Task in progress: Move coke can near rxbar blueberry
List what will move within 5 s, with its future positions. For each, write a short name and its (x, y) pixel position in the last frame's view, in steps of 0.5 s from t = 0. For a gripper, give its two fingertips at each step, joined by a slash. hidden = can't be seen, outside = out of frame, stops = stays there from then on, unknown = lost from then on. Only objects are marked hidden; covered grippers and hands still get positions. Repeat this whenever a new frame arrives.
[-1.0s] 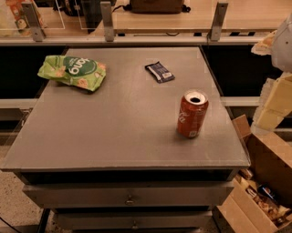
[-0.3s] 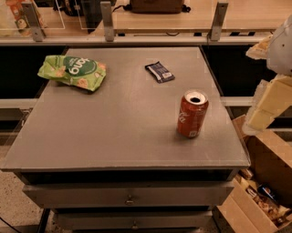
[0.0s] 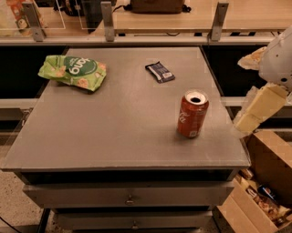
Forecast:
red coke can: (193, 114) (193, 114) (193, 114) (192, 115) (190, 116) (190, 111) (192, 94) (193, 76) (193, 59) (187, 59) (183, 63)
robot gripper: (235, 132)/(239, 63) (215, 137)/(223, 75) (200, 141)/(210, 82) (188, 139)/(200, 88) (183, 130)/(195, 93) (180, 118)/(193, 91) (182, 101)/(196, 75) (183, 82)/(197, 58) (183, 63)/(196, 42) (178, 62)/(190, 44) (174, 64)/(187, 48)

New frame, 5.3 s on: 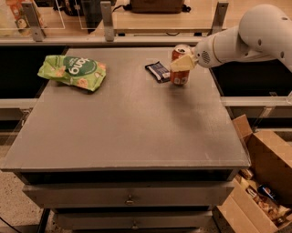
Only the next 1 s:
robot gripper: (172, 66)/(184, 51) (168, 71)/(185, 51) (165, 76)/(185, 52)

